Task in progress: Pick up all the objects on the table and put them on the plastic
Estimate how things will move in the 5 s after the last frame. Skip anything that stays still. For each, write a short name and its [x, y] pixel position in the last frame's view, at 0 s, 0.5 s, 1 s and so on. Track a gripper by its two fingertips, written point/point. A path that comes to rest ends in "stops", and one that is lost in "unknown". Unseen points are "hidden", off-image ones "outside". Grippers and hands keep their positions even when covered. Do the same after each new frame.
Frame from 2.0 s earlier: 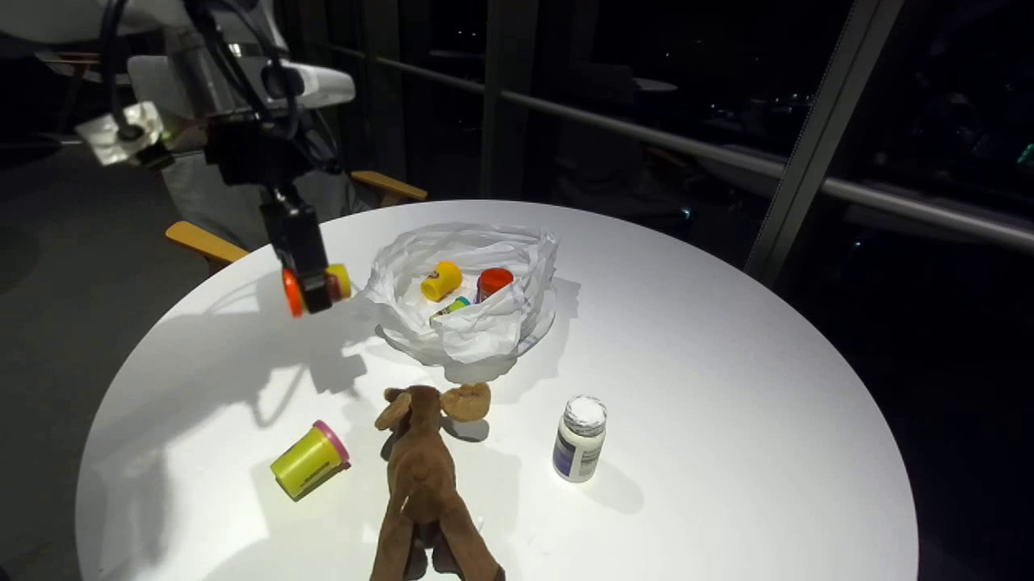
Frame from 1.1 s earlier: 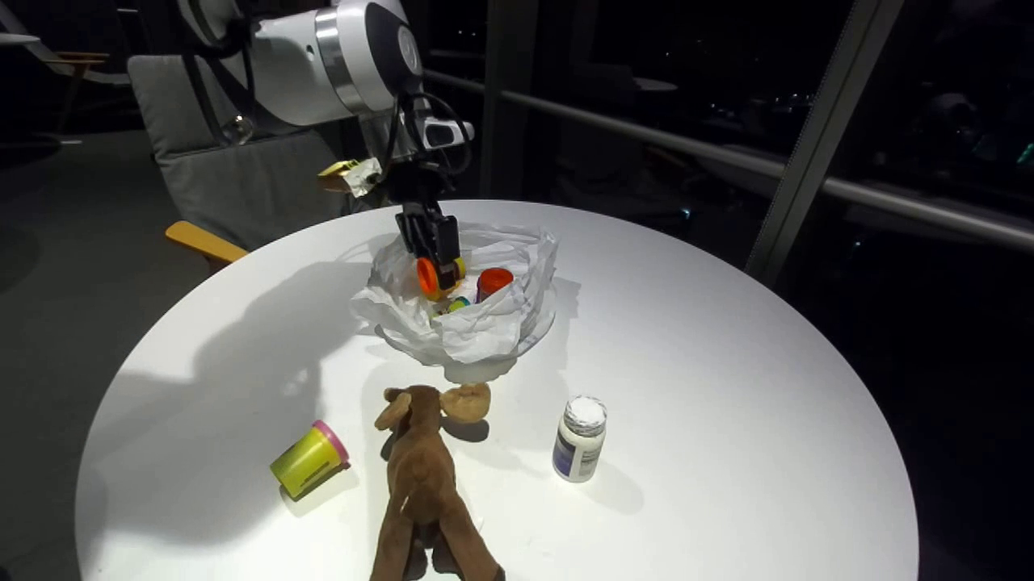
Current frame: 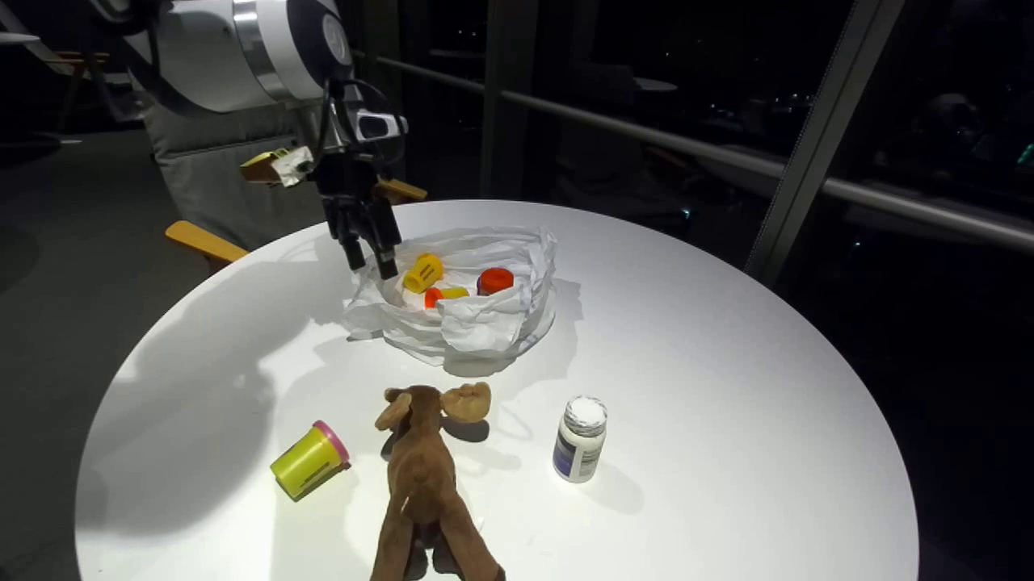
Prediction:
yellow-green tub with pink lid: [310, 460] [310, 460] [310, 460] [310, 460] [309, 463] [309, 468] [311, 465] [302, 439] [350, 273] [413, 239] [451, 255]
gripper: [391, 276]/[361, 268] [339, 284]/[321, 270] [272, 390]/[252, 359] [275, 482]/[245, 436] [312, 466]/[267, 429] [333, 474]/[287, 437] [341, 482]/[314, 460] [325, 456]/[303, 440] [372, 277]/[354, 274] [447, 231]/[430, 229] [468, 272]/[453, 268]

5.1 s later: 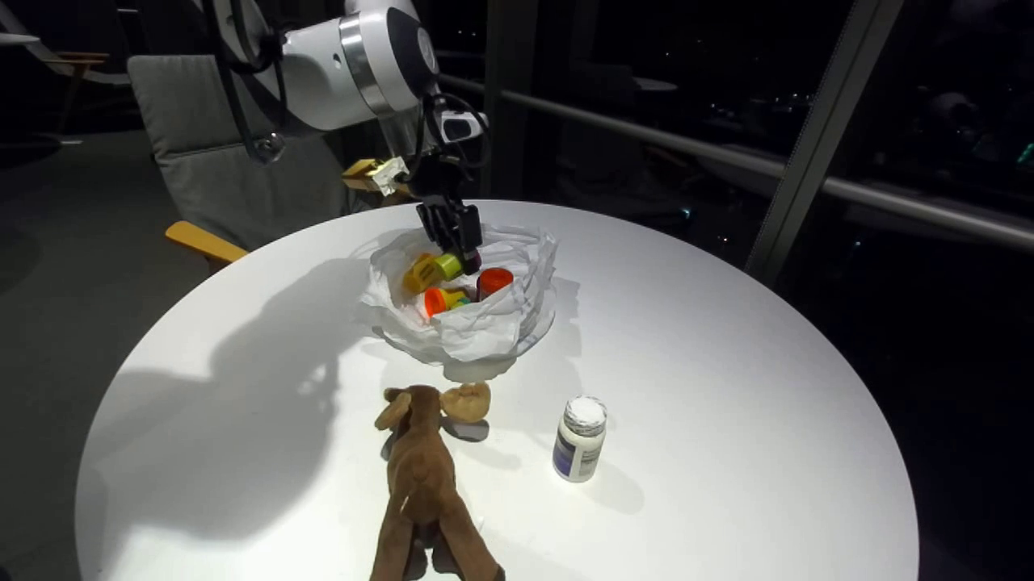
yellow-green tub with pink lid: [457, 263] [487, 266] [486, 268] [486, 268] [486, 268] [486, 268] [486, 268] hidden hidden hidden hidden
gripper: [473, 273]/[458, 268] [473, 243]/[443, 235] [440, 265]/[408, 260] [419, 327]/[396, 311] [345, 427]/[329, 383] [336, 439]/[322, 392] [358, 433]/[331, 395] [478, 347]/[410, 331] [547, 359]/[462, 341] [578, 396]/[495, 369] [601, 420]/[523, 385]

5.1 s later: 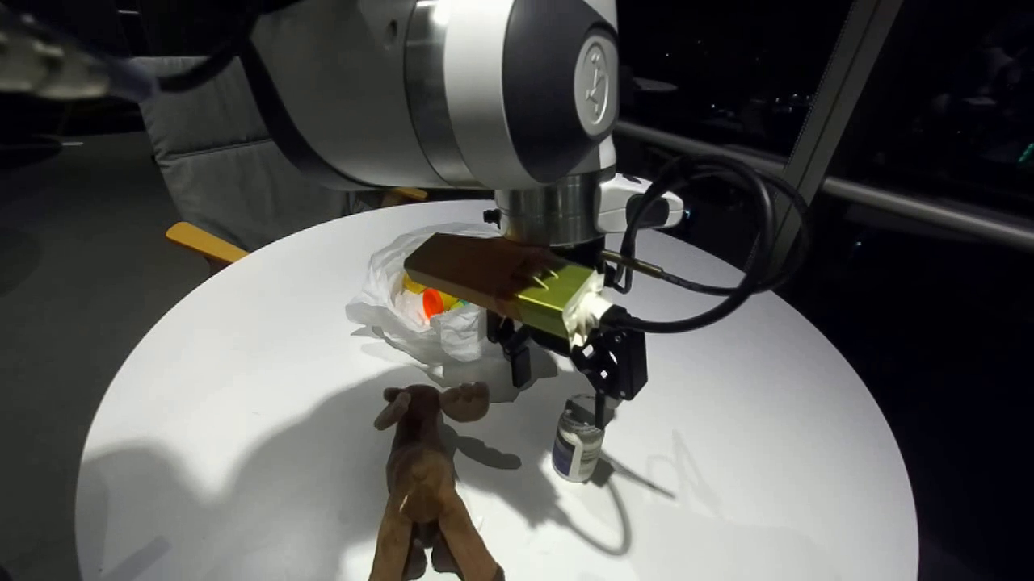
white pill bottle: [578, 439] [579, 439] [587, 443] [589, 434] [546, 330] [504, 227] [495, 203] [504, 218] [512, 234] [513, 252] [514, 268]
gripper: [603, 422]/[525, 387] [619, 436]/[543, 397] [609, 443]/[569, 421] [606, 435]/[570, 416] [586, 301]/[548, 299] [491, 170]/[459, 174] [506, 190]/[478, 190] [497, 193]/[472, 192] [523, 226]/[499, 225] [527, 243]/[503, 241] [526, 261]/[492, 255]

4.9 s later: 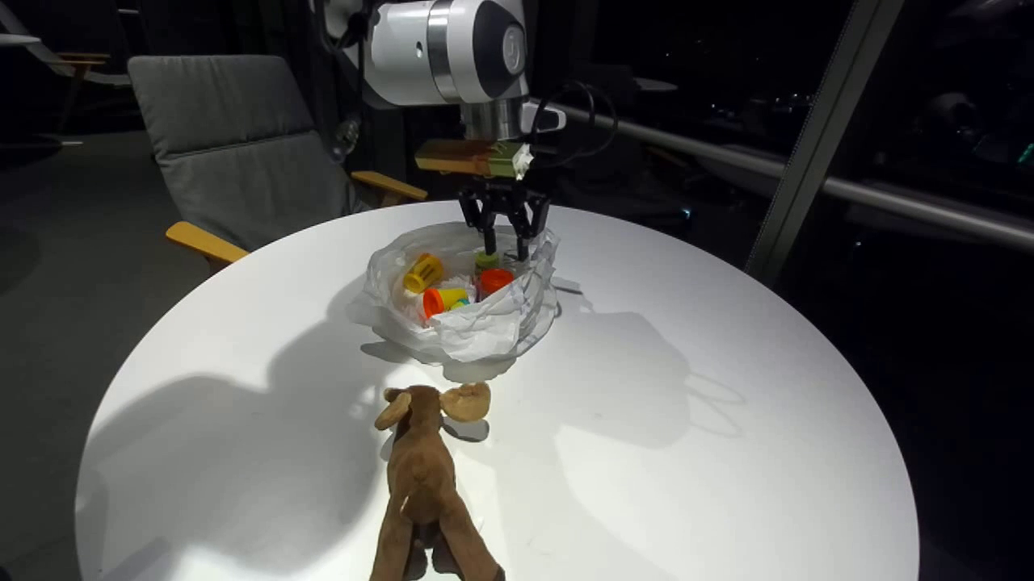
brown plush moose: [428, 484] [428, 484] [428, 484] [428, 484] [428, 484] [428, 484] [428, 484] [430, 485] [435, 440] [443, 327] [451, 214]
gripper: [524, 260]/[494, 255] [535, 236]/[485, 230] [520, 184]/[465, 179] [463, 243]/[407, 236] [433, 345]/[364, 342] [426, 464]/[330, 464] [476, 468]/[377, 461] [466, 519]/[373, 507] [458, 527]/[419, 523] [465, 477]/[452, 476] [461, 195]/[451, 199]

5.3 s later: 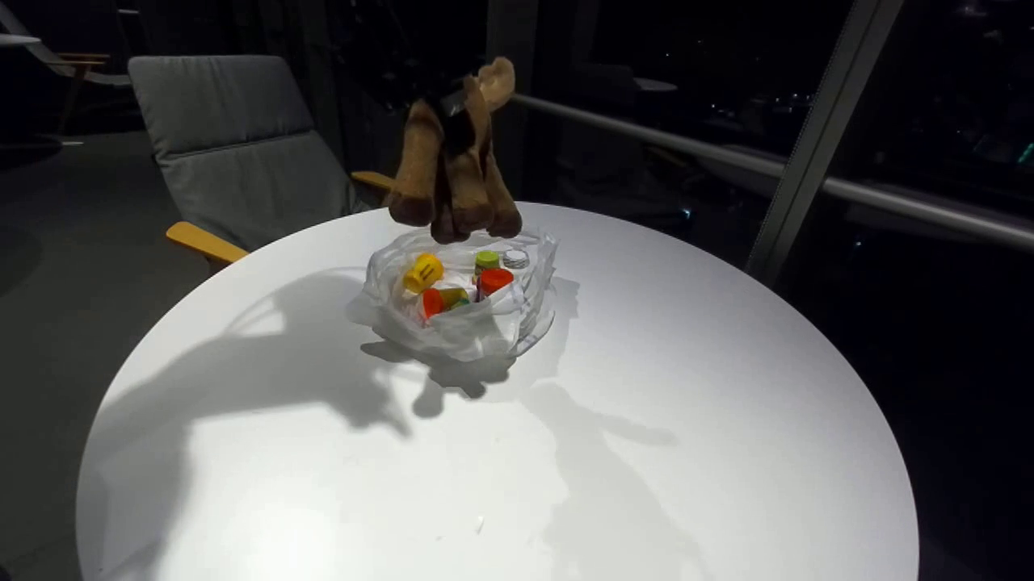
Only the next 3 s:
brown plush moose: [456, 153] [456, 197] [456, 238] [459, 257] [461, 264] stops
gripper: [467, 145]/[458, 148] [444, 225]/[437, 225] [466, 248]/[460, 247] [466, 265]/[459, 262] [491, 259]/[458, 251] [479, 206]/[427, 206] [388, 202]/[331, 213]

